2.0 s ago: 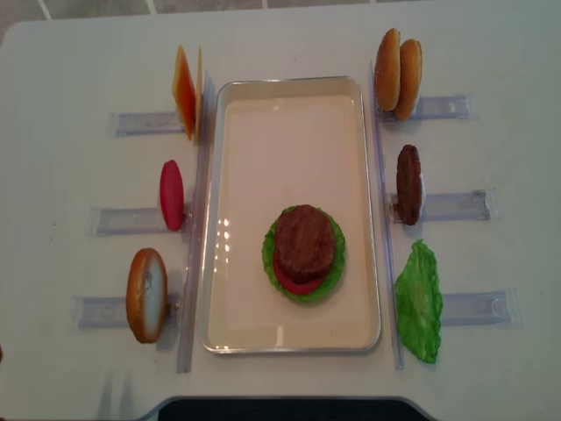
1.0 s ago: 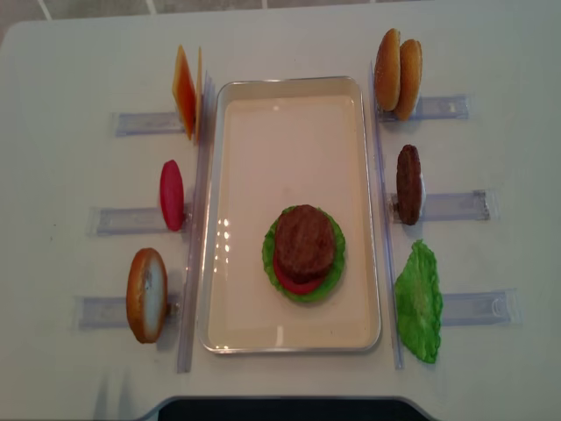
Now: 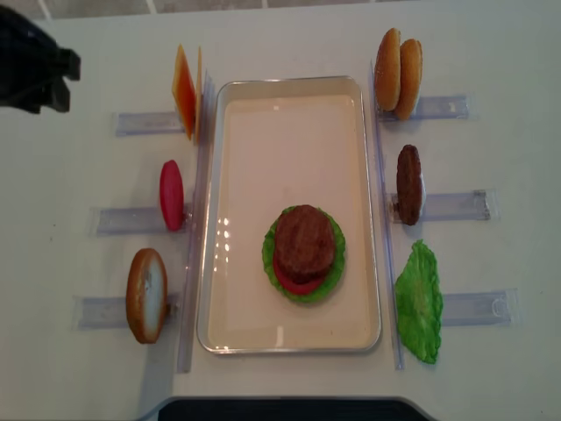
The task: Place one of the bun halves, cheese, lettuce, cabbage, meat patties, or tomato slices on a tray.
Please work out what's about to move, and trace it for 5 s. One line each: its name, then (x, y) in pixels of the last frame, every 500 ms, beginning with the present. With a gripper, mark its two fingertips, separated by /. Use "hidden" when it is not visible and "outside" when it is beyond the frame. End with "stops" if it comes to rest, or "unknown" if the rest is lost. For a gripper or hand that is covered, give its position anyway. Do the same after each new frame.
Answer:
orange cheese slice: (198, 95) (198, 95) (198, 95) (198, 95) (198, 95) (198, 95) (198, 95) (198, 95) (196, 95) (196, 90) (201, 70)
black robot gripper: (37, 112)/(67, 111) (79, 79)/(106, 79) (121, 45)/(146, 46) (146, 47)/(173, 51) (167, 61)/(197, 66) (183, 71)/(215, 78) (186, 82)/(216, 90) (188, 93)/(217, 102) (193, 92)/(203, 96) (196, 83)/(202, 87) (198, 59)/(204, 62)

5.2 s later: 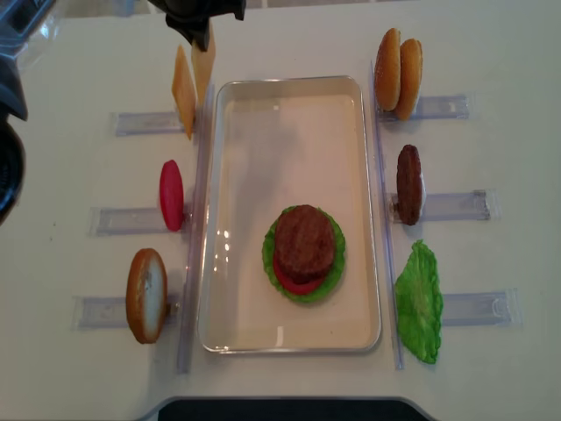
orange cheese slice: (203, 60) (210, 92) (227, 121) (258, 144) (290, 167) (309, 191) (309, 217) (298, 216) (301, 213) (310, 214) (309, 222)
black robot gripper: (199, 47)/(205, 51) (207, 82)/(213, 86) (223, 112)/(229, 116) (252, 136)/(259, 137) (281, 160)/(288, 159) (299, 185)/(306, 182) (297, 209)/(304, 207) (288, 209)/(294, 207) (291, 206)/(297, 204) (299, 207)/(305, 205) (299, 215)/(305, 213)

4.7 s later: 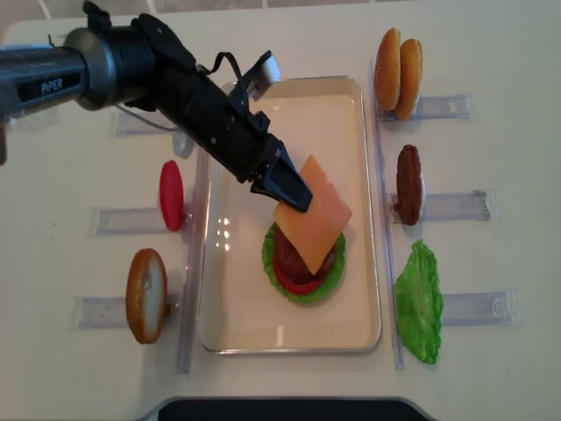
orange cheese slice: (313, 214) (306, 227) (301, 235) (299, 237) (298, 239) stops
black robot gripper: (302, 207)/(309, 205) (296, 219)/(303, 217) (290, 226)/(296, 225) (289, 227)/(296, 226) (282, 216)/(295, 215) (263, 182)/(288, 182) (232, 125)/(261, 127) (151, 83)/(184, 84) (86, 64)/(121, 63) (51, 92)/(90, 91) (20, 131)/(63, 131)

